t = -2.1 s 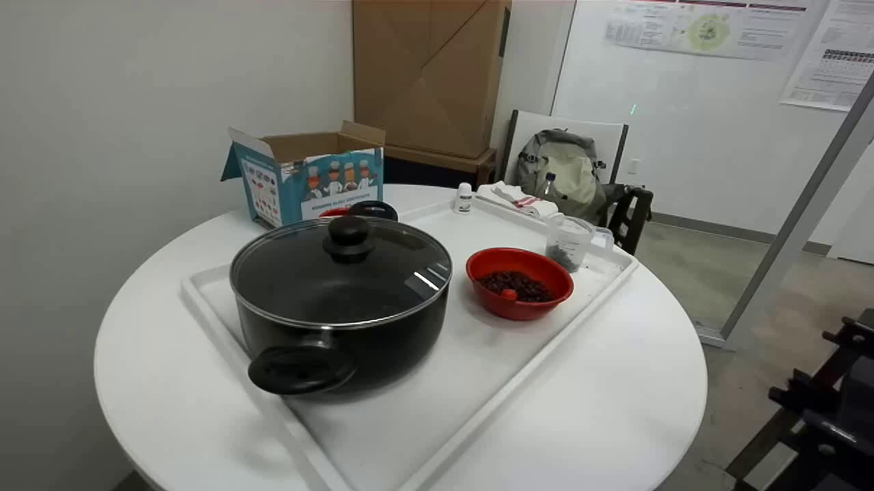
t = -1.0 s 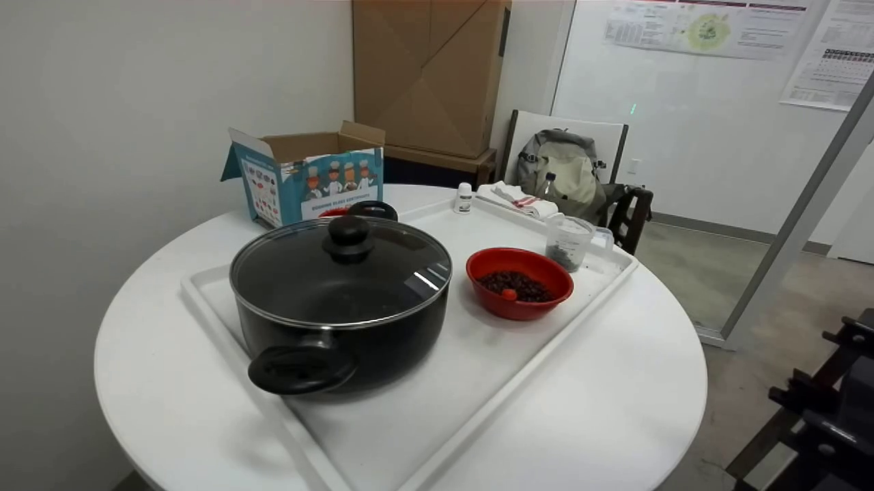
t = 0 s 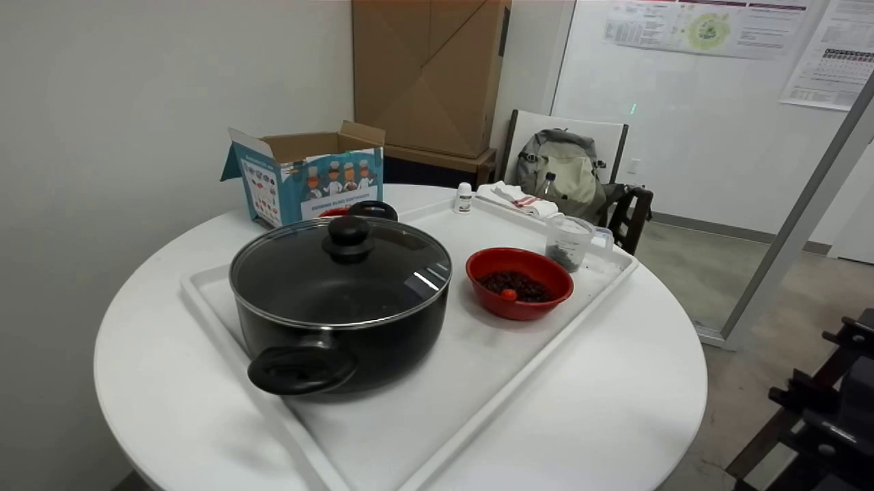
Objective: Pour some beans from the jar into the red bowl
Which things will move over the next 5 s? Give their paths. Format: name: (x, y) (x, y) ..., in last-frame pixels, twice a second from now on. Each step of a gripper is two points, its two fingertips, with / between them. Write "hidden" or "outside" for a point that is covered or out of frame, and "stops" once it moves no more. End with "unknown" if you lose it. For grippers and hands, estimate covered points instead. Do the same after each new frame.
gripper: outside outside outside (805, 26)/(863, 25) (730, 62)/(754, 67) (681, 117)/(696, 124) (638, 161)/(653, 168) (629, 192)/(644, 200) (640, 197)/(644, 211) (638, 202)/(640, 217) (635, 183)/(645, 210)

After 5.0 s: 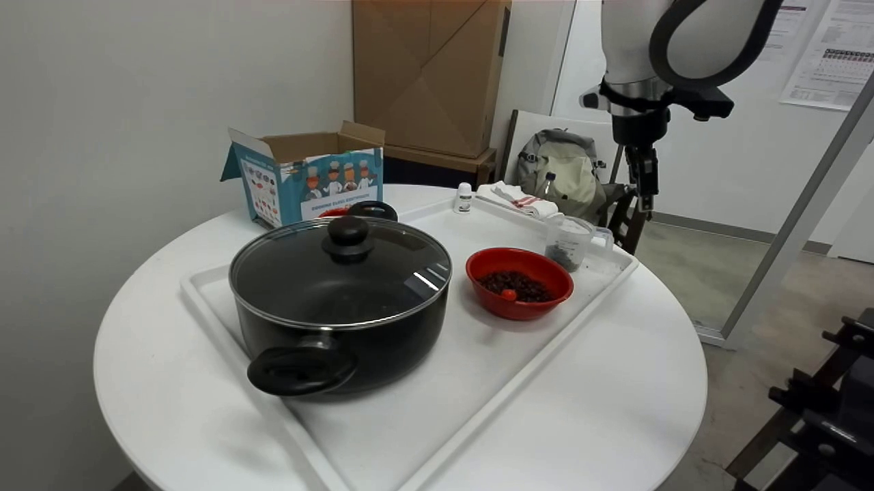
gripper: (635, 183)/(645, 210) (641, 190)/(642, 220) (632, 223)/(633, 250) (616, 235)/(620, 259) (607, 234)/(609, 256) (594, 236)/(596, 256) (589, 245)/(596, 260) (601, 248)/(612, 260) (612, 244)/(616, 250) (611, 241)/(614, 245) (609, 226)/(613, 231)

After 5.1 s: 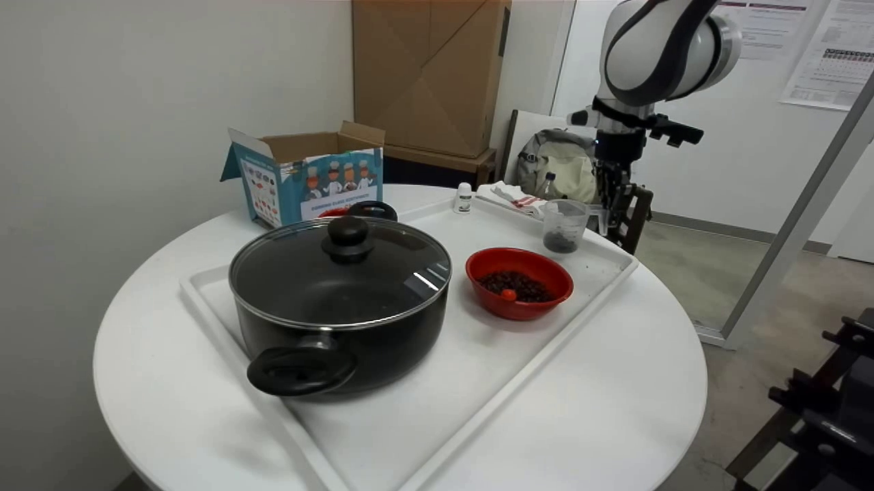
clear plastic measuring cup: (567, 225) (539, 205) (520, 194) (513, 188) (511, 182) (509, 176) (522, 168) (535, 163) (541, 163) (544, 166) hidden
gripper: (606, 222)/(611, 227) (573, 195)/(579, 200) (547, 177)/(556, 182) (528, 153)/(539, 157) (512, 146)/(525, 148) (495, 137)/(510, 139) (507, 114)/(522, 116) (528, 93)/(543, 95) (541, 74)/(557, 76) (547, 66)/(563, 69) (547, 56)/(564, 59)

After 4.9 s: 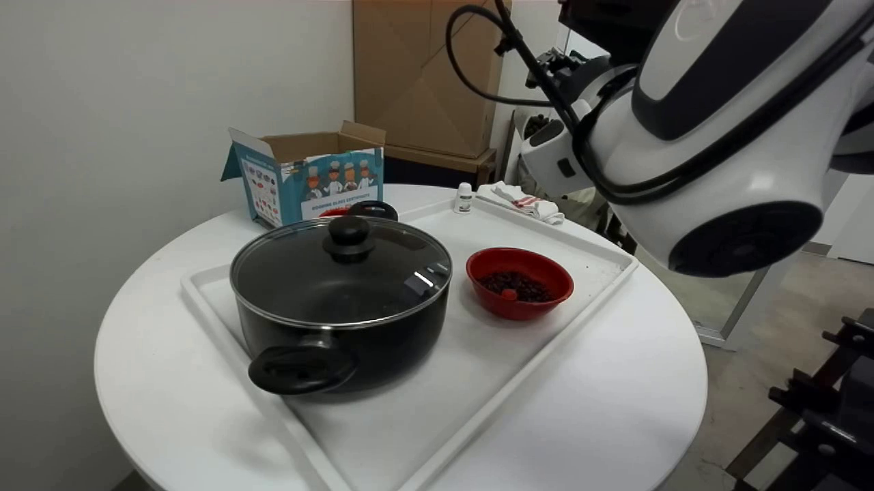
clear plastic measuring cup: hidden hidden hidden hidden hidden hidden (589, 226) (565, 232) (550, 236) stops
gripper: (547, 56)/(564, 59) (546, 60)/(563, 63) (555, 68)/(571, 71) (591, 97)/(605, 102) (620, 127)/(632, 134) (636, 170)/(645, 178) (623, 211)/(629, 219) (598, 234)/(602, 241) (589, 246)/(591, 252) (593, 236)/(597, 247) (607, 193)/(609, 213)

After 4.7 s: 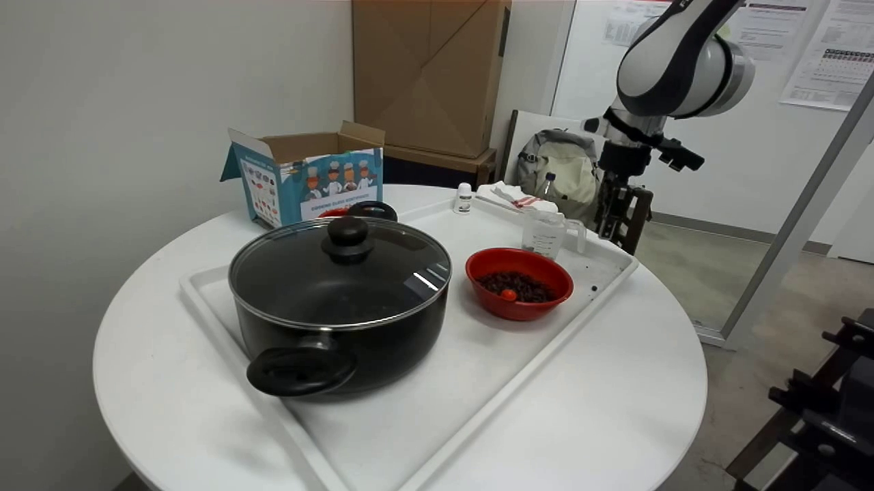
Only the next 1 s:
gripper: (599, 224)/(604, 240) (615, 163)/(612, 187) (624, 135)/(600, 157)

